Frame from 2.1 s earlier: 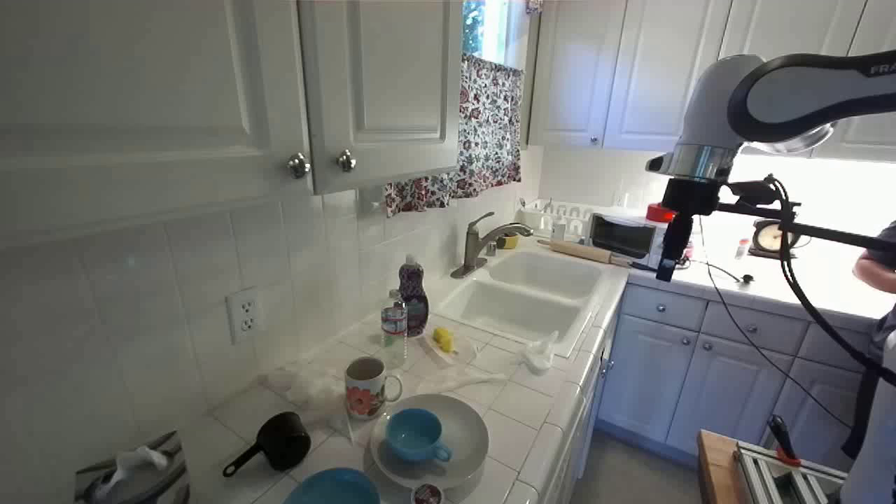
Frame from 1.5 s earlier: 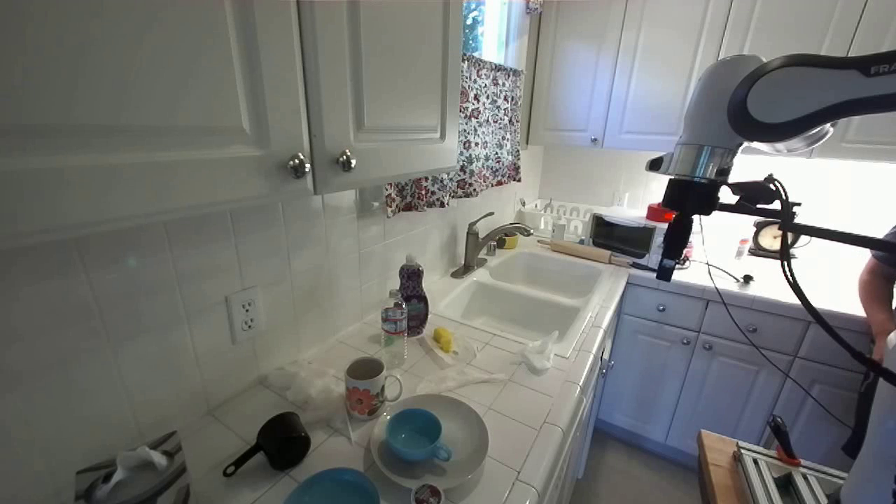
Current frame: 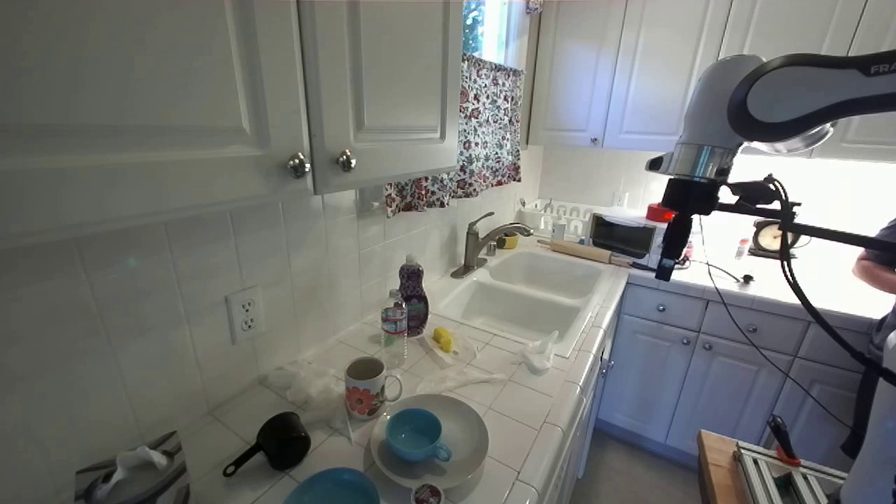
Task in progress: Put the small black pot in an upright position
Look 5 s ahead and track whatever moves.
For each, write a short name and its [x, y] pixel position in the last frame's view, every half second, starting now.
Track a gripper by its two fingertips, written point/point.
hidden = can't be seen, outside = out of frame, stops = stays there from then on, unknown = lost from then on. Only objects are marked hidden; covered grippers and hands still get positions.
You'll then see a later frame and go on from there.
gripper: [662, 270]/[660, 279] [630, 273]/[630, 280] [577, 277]/[574, 281] [528, 297]/[521, 302] [504, 297]/[494, 303] [493, 299]/[481, 305] [439, 318]/[420, 324] [406, 325]/[386, 331] [384, 334]/[364, 341] [365, 348]/[343, 360] [366, 347]/[346, 359]

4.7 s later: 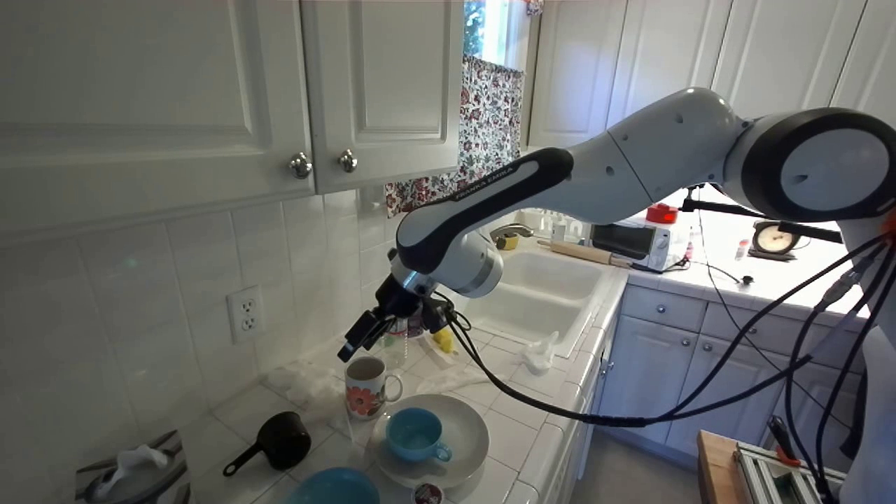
gripper: [365, 347]/[343, 358] [363, 348]/[345, 362] [337, 357]/[320, 373] [318, 381]/[304, 397] [315, 390]/[306, 406] [309, 388]/[302, 405] [309, 402]/[306, 418] [312, 398]/[310, 415] [304, 396]/[305, 414] [296, 411]/[302, 431] [292, 429]/[303, 451]

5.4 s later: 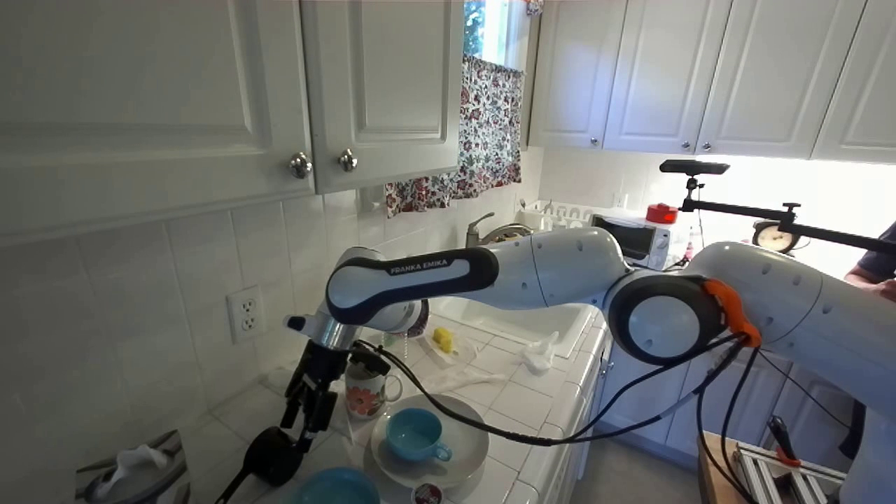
gripper: [289, 427]/[302, 450] [279, 419]/[298, 447] [283, 430]/[307, 456] [295, 440]/[325, 461] [305, 430]/[335, 450] [292, 424]/[319, 447] [278, 420]/[304, 447] [276, 430]/[302, 456] [264, 434]/[282, 463] [257, 437]/[266, 466] [259, 422]/[265, 453]

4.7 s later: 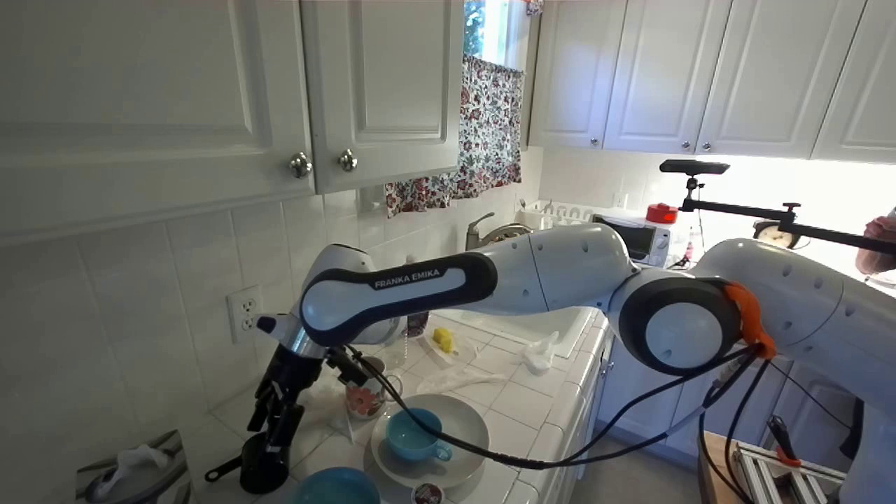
small black pot: [260, 463] [260, 463] [260, 463] [260, 463] [260, 463] [261, 464] [265, 462] [270, 450] [279, 432] [288, 414] [299, 402]
gripper: [256, 430]/[264, 461] [271, 416]/[275, 444] [289, 420]/[291, 440] [292, 426]/[296, 446] [291, 434]/[302, 454] [291, 447]/[303, 463] [295, 458]/[298, 460] [298, 451]/[299, 452] [292, 437]/[294, 439] [304, 411]/[306, 413] [324, 392]/[326, 393]

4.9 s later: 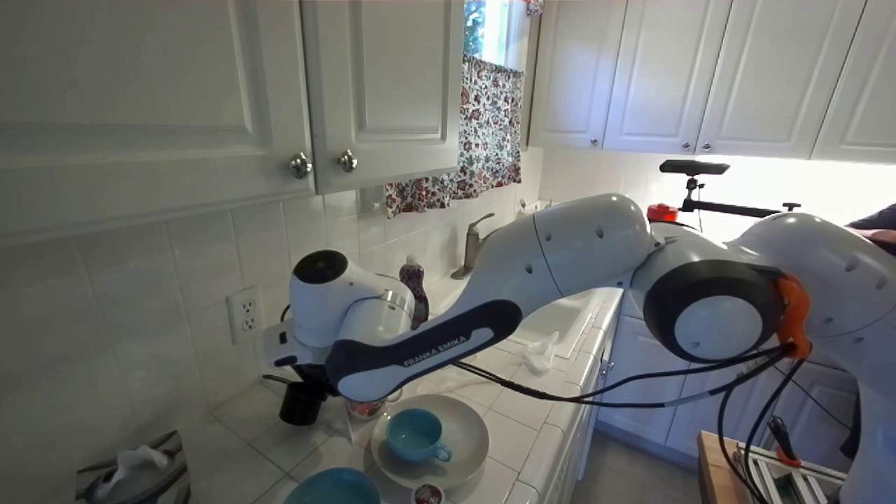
small black pot: [300, 400] [298, 411] [297, 421] stops
gripper: [322, 392]/[324, 393] [322, 398]/[324, 399] [321, 407]/[323, 407] [319, 408]/[336, 410] [303, 389]/[342, 397] [276, 384]/[319, 404] [277, 375]/[313, 407] [282, 394]/[311, 433] [320, 404]/[345, 440] [383, 378]/[404, 411] [461, 363]/[472, 400]

